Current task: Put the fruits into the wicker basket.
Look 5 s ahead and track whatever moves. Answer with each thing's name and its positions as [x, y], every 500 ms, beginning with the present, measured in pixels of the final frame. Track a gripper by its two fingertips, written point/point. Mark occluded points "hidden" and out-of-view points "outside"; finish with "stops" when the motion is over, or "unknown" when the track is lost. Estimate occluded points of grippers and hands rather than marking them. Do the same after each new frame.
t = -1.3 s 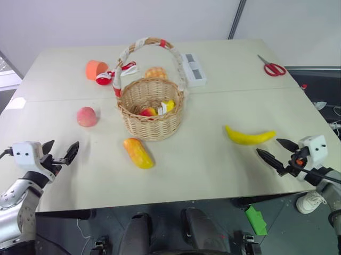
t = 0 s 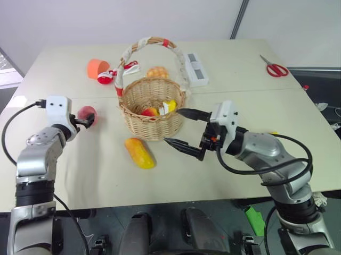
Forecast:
pink peach: [87, 116] [86, 109] [99, 97] [145, 101] [158, 101] [156, 100] [157, 99] [157, 98] [160, 98] stops
yellow-orange mango: [139, 154] [138, 154] [139, 154] [138, 154] [138, 154] [138, 154] [139, 153] [140, 153] [129, 150] [142, 108] [158, 90]
left gripper: [93, 114]/[80, 116] [95, 110]/[79, 110] [109, 100]/[90, 93] [147, 101]/[130, 88] [138, 122]/[122, 105] [130, 142]/[113, 132] [141, 148]/[124, 147] [146, 148]/[132, 151] [136, 144]/[124, 145] [151, 105]/[137, 101] [177, 86]/[159, 73]
right gripper: [164, 139]/[176, 111] [160, 142]/[173, 113] [164, 139]/[176, 112] [164, 134]/[178, 107] [165, 135]/[178, 108] [165, 140]/[176, 114] [164, 148]/[173, 120] [167, 157]/[174, 130] [168, 161]/[174, 133] [165, 157]/[172, 129] [184, 147]/[194, 122]

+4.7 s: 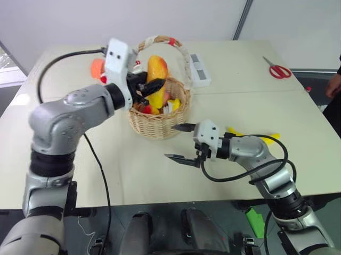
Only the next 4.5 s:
pink peach: [161, 98] [162, 98] [160, 97] [159, 97] [158, 97] hidden [157, 97] [156, 96] [181, 82] [264, 84]
yellow-orange mango: [157, 82] [158, 96] [157, 96] [156, 96] [155, 97] [154, 98] [153, 98] [150, 98] [175, 83] [254, 83]
yellow banana: [254, 139] [255, 139] [253, 139] [216, 111] [179, 82] [142, 88] [156, 110] [153, 110] [178, 97] [255, 95]
wicker basket: [158, 99] [159, 99] [158, 99] [156, 99] [155, 99] [155, 99] [154, 99] [151, 99] [178, 83] [258, 82]
red-yellow apple: [151, 110] [152, 110] [150, 110] [149, 110] [148, 110] [147, 110] [145, 110] [142, 110] [166, 96] [241, 90]
yellow fruit with white tag: [173, 105] [174, 105] [173, 105] [172, 105] [170, 105] [170, 105] [170, 105] [168, 105] [193, 93] [269, 97]
left gripper: [166, 80]/[151, 74] [184, 90]/[165, 73] [185, 146]/[176, 119] [166, 138]/[154, 115] [147, 130]/[132, 111] [148, 129]/[132, 111] [148, 125]/[131, 108] [148, 113]/[130, 99] [151, 113]/[134, 99] [169, 113]/[153, 98]
right gripper: [164, 155]/[172, 127] [197, 142]/[209, 118] [240, 147]/[251, 126] [208, 122]/[216, 106] [175, 97]/[181, 85] [144, 94]/[150, 78] [159, 83]/[173, 61] [175, 80]/[182, 76] [208, 72]/[209, 69] [287, 84]/[294, 79]

